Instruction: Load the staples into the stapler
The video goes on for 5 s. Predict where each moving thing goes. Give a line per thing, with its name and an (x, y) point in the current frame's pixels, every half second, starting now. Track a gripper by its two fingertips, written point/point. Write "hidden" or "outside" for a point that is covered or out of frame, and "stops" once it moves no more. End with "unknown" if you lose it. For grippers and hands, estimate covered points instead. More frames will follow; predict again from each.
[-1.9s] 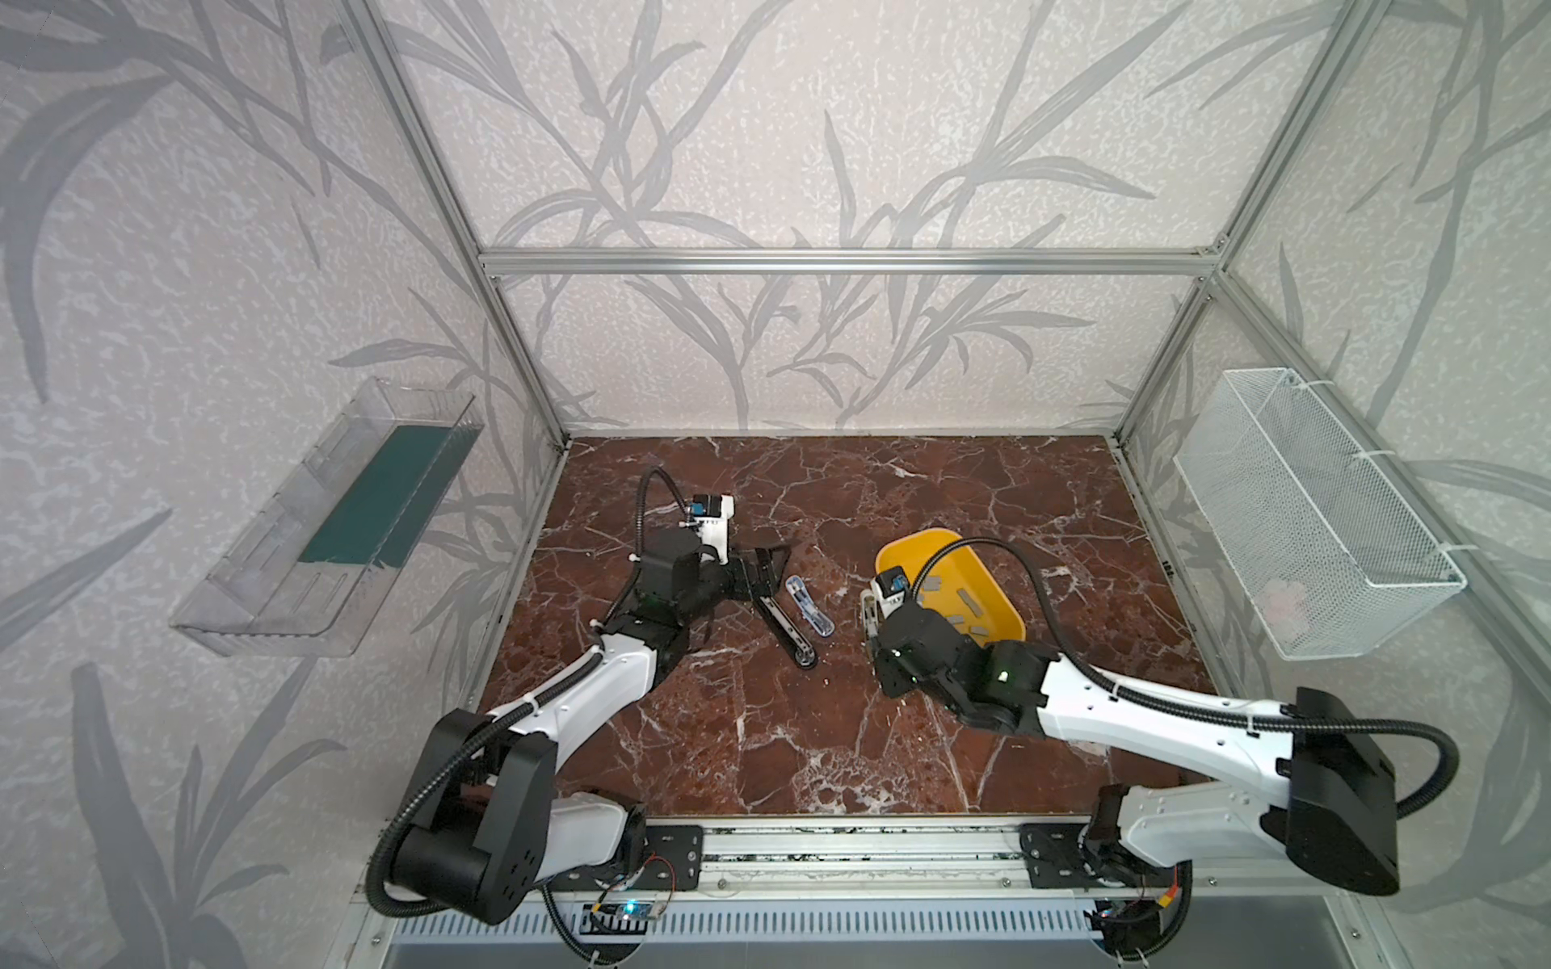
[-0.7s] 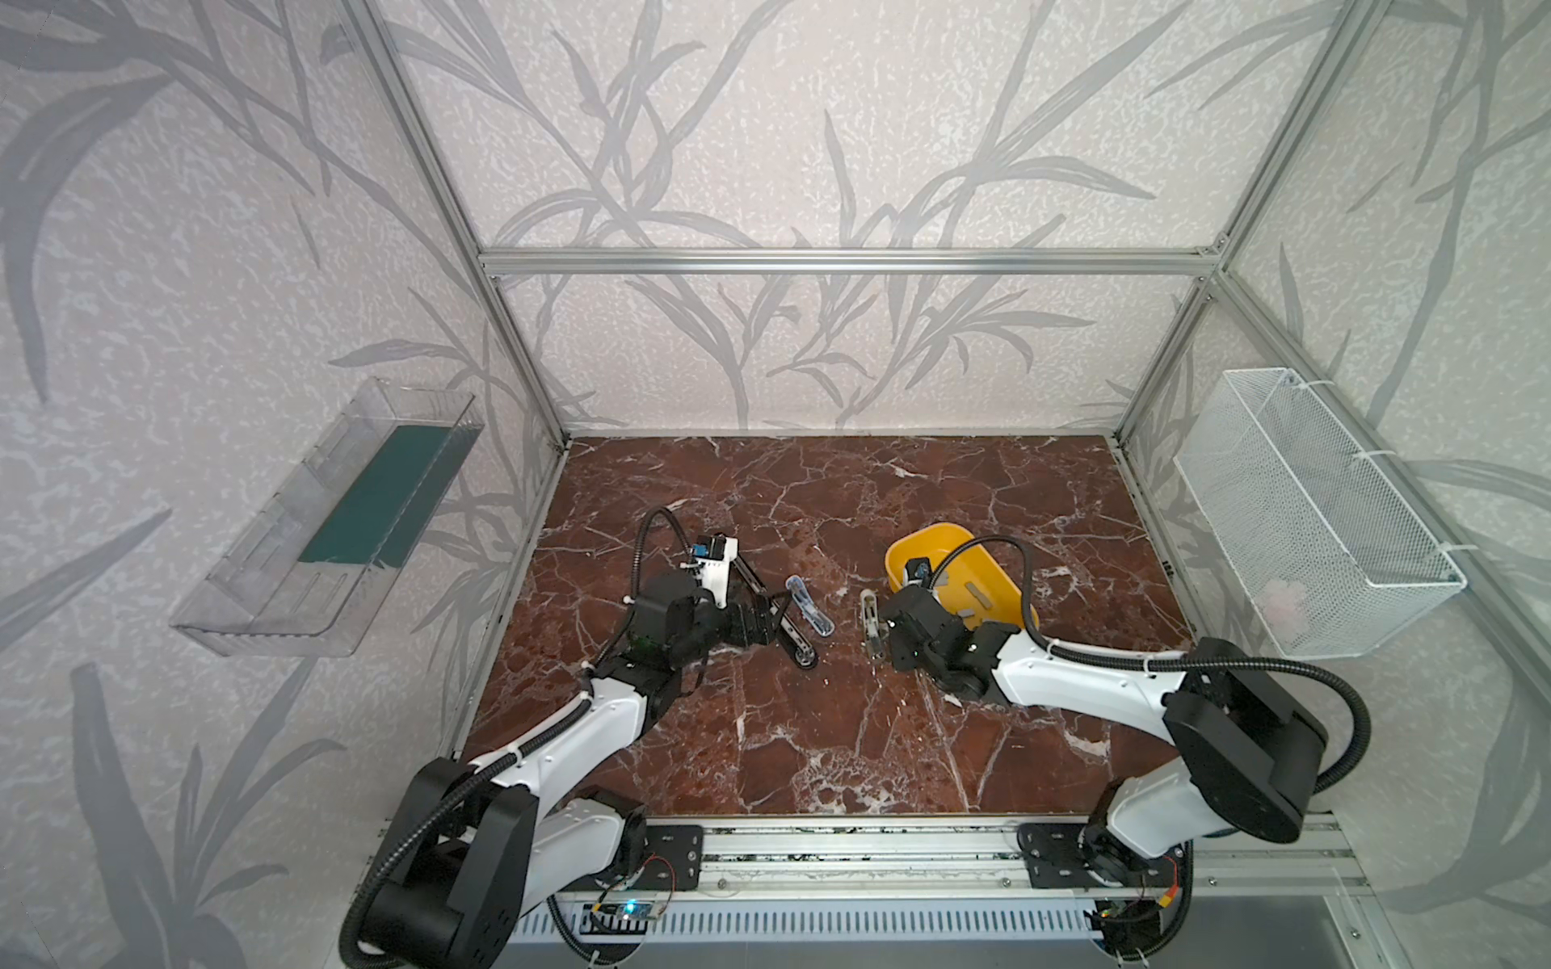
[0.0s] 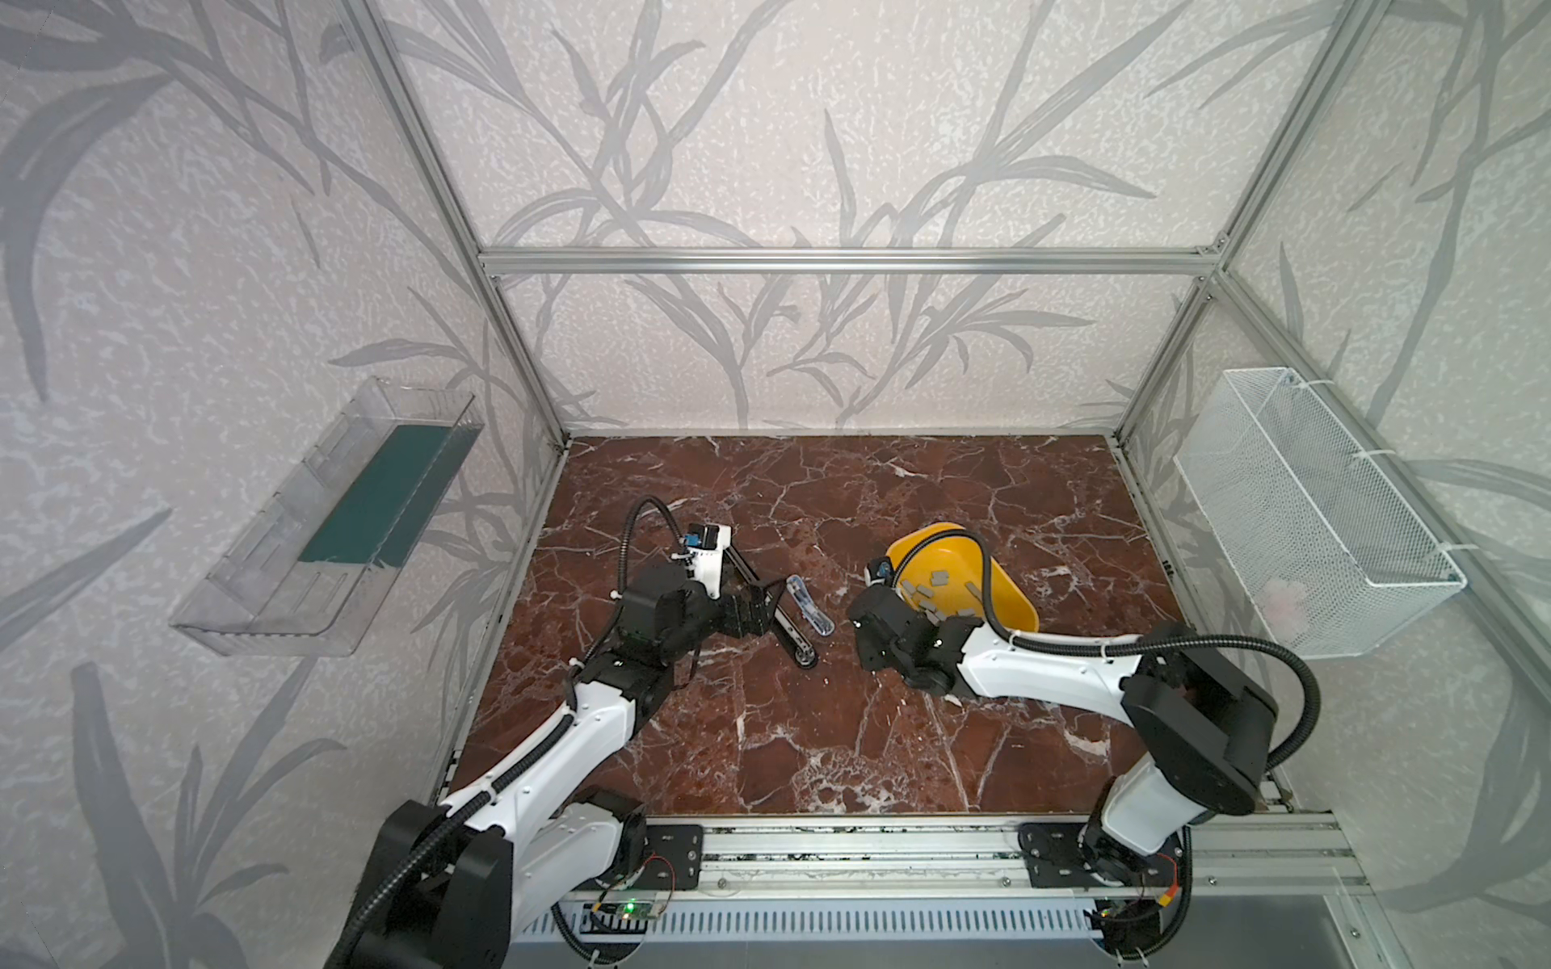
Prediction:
robot's left gripper: (738, 570)/(786, 586) (738, 570)/(786, 586) (737, 571)/(785, 587) (736, 571)/(785, 587) (736, 570)/(784, 587) (734, 570)/(783, 587) (734, 570)/(783, 587) (735, 570)/(783, 587) (750, 525)/(798, 531) (782, 487)/(828, 491) (803, 460)/(854, 468)
robot's right gripper: (872, 628)/(879, 627) (869, 629)/(876, 628) (870, 634)/(876, 633) (868, 636)/(874, 635) (867, 642)/(873, 641) (865, 645)/(872, 643) (857, 650)/(876, 646) (877, 620)/(893, 617) (966, 604)/(984, 604) (957, 618)/(973, 616) (950, 614)/(965, 612)

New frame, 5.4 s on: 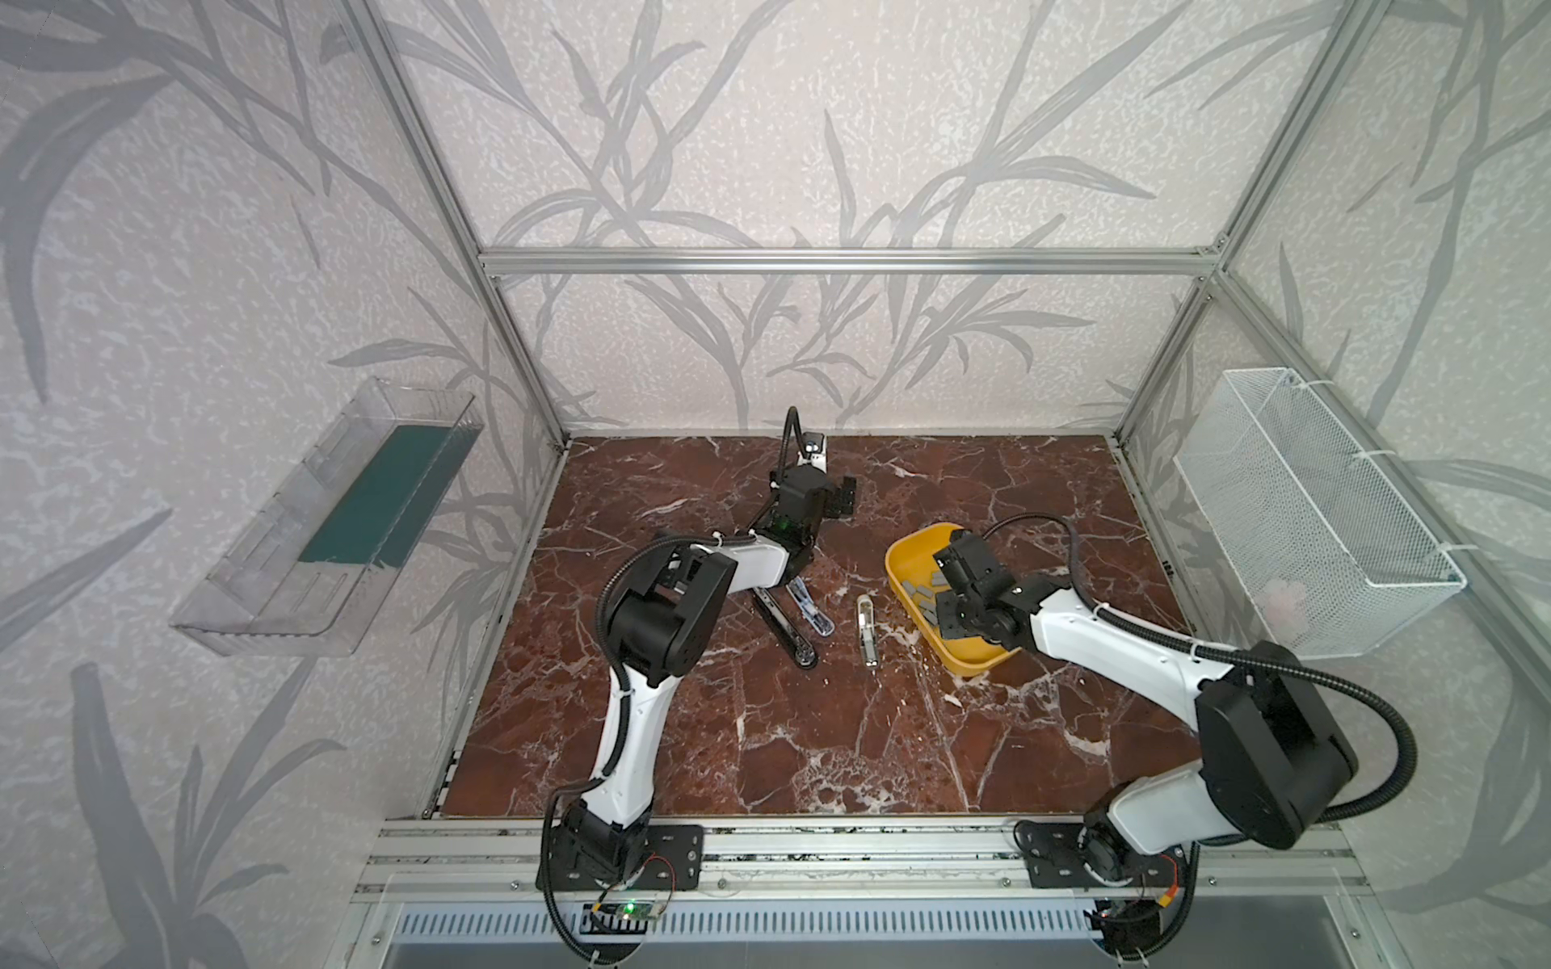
robot's left gripper: (799, 460)/(850, 469) (802, 460)/(853, 469) (807, 455)/(858, 465) (824, 465)/(873, 486) (871, 516)/(899, 547) (888, 515)/(907, 537) (897, 532)/(907, 545) (914, 528)/(916, 531) (931, 549)/(931, 549) (920, 520)/(934, 549) (802, 488)/(839, 523)

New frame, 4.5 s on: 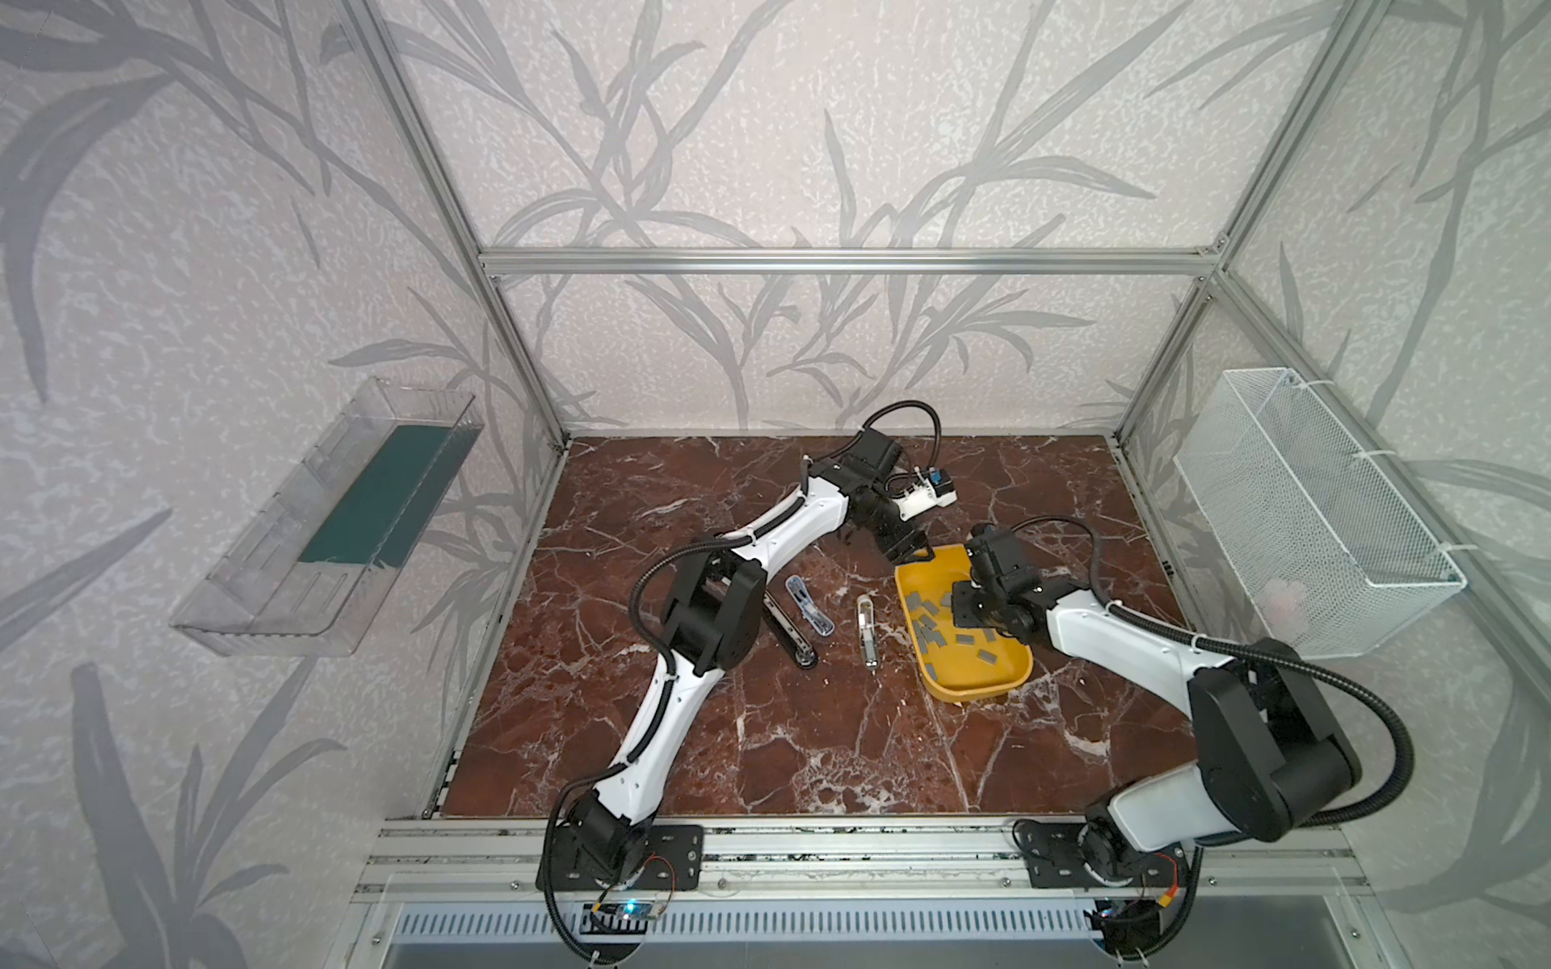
robot's left gripper: (921, 525)/(934, 554) (805, 484)/(841, 519) (786, 502)/(825, 531) (791, 498)/(829, 528) (792, 494)/(830, 524) (793, 494)/(831, 525) (793, 495)/(831, 525) (793, 495)/(831, 525) (793, 495)/(831, 525) (750, 514)/(798, 540) (704, 543)/(760, 564)
robot's right gripper: (960, 601)/(976, 601) (938, 599)/(955, 597) (919, 599)/(932, 596) (924, 602)/(937, 599) (923, 606)/(936, 603) (925, 602)/(938, 599) (926, 612)/(939, 609) (924, 609)/(936, 606) (926, 607)/(934, 605) (944, 588)/(951, 587) (881, 605)/(888, 601)

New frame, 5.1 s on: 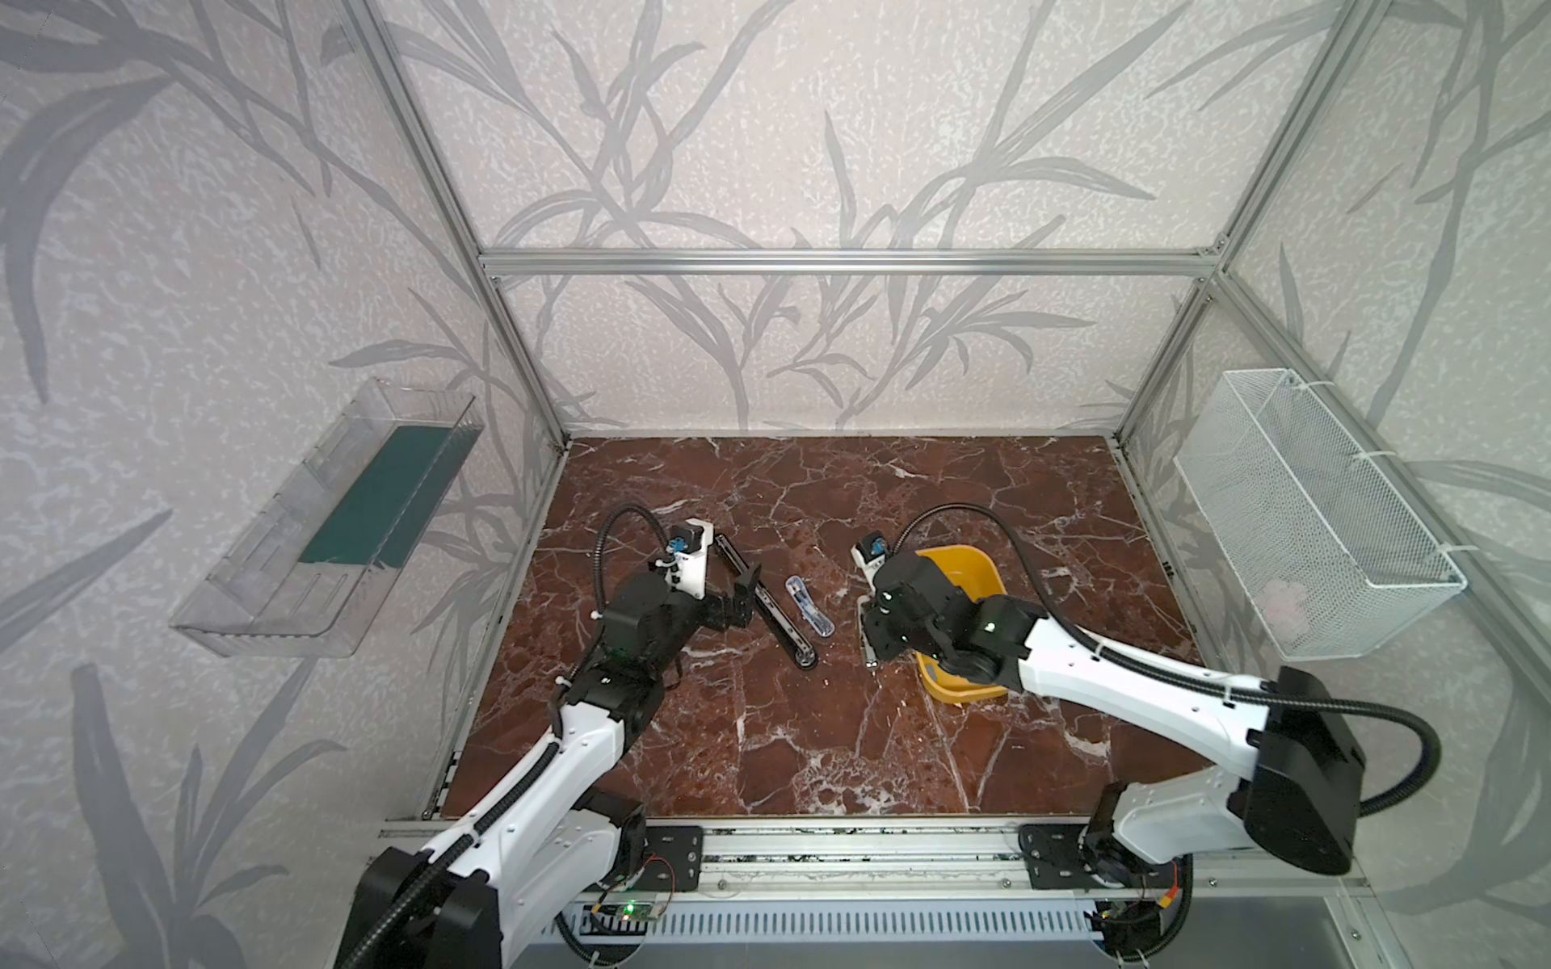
robot's right gripper: (867, 606)/(874, 602) (827, 612)/(833, 607) stops

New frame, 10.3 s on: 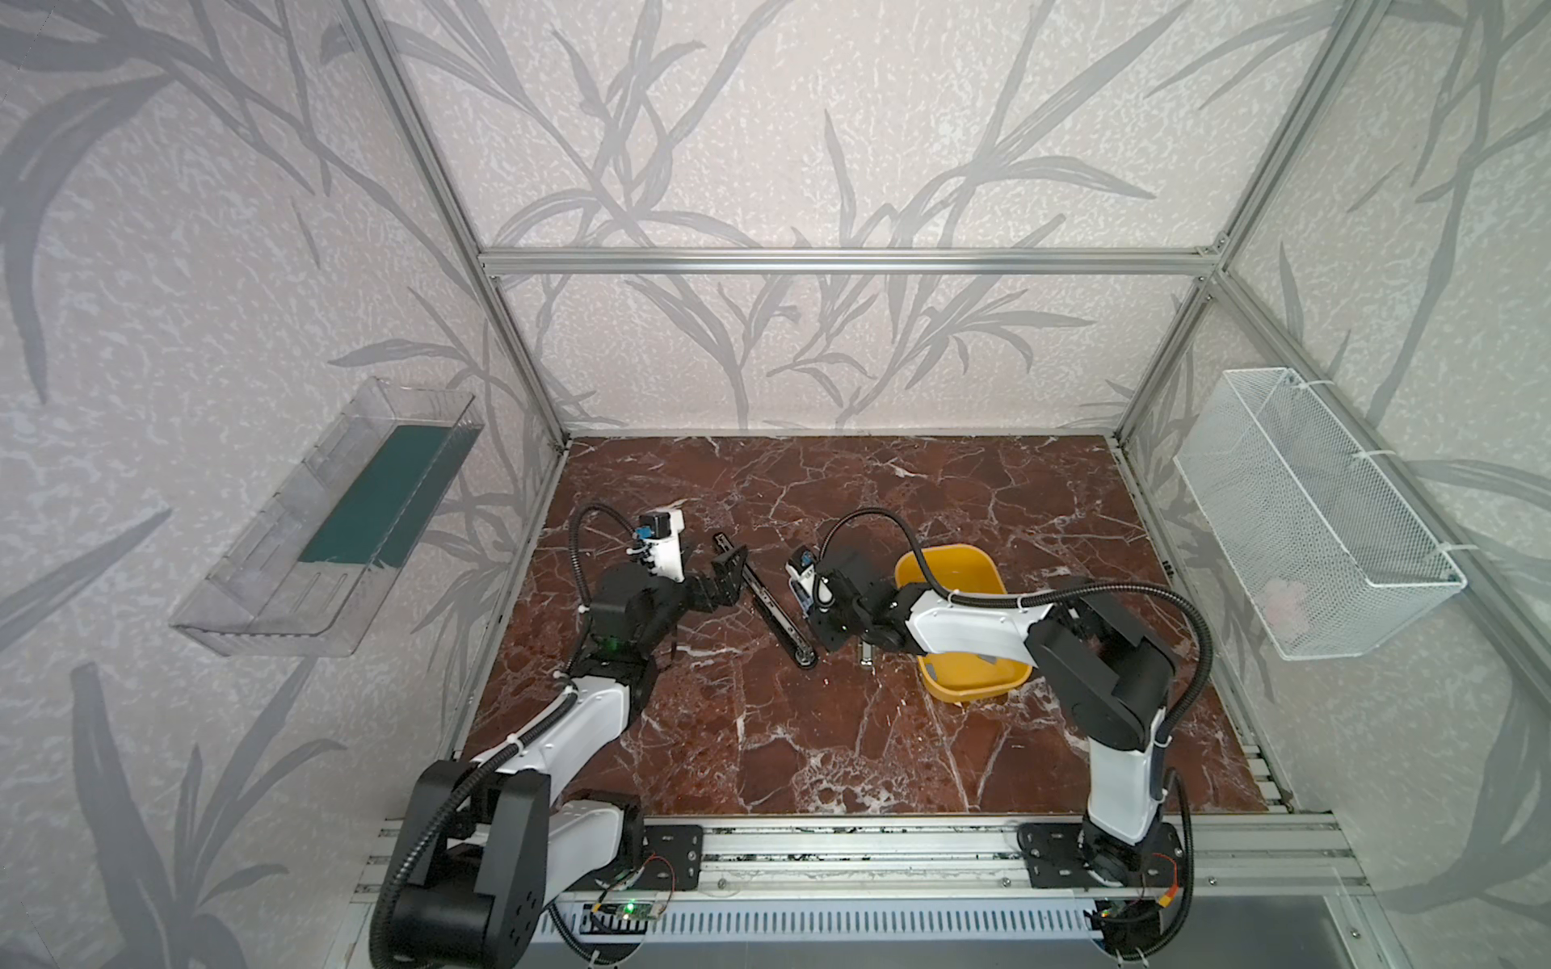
robot's left gripper: (698, 542)/(746, 551) (698, 542)/(746, 551) (698, 542)/(746, 551) (698, 541)/(746, 551) (698, 541)/(746, 550) (698, 541)/(747, 550) (727, 524)/(770, 530) (696, 509)/(742, 519) (677, 522)/(722, 525) stops
robot's right gripper: (809, 614)/(814, 609) (810, 615)/(815, 610) (813, 620)/(818, 616) (815, 628)/(820, 624) (818, 638)/(829, 628) (827, 614)/(839, 604) (932, 598)/(953, 593) (940, 615)/(955, 612) (956, 606)/(970, 604) (971, 615)/(987, 614) (973, 621)/(988, 620)

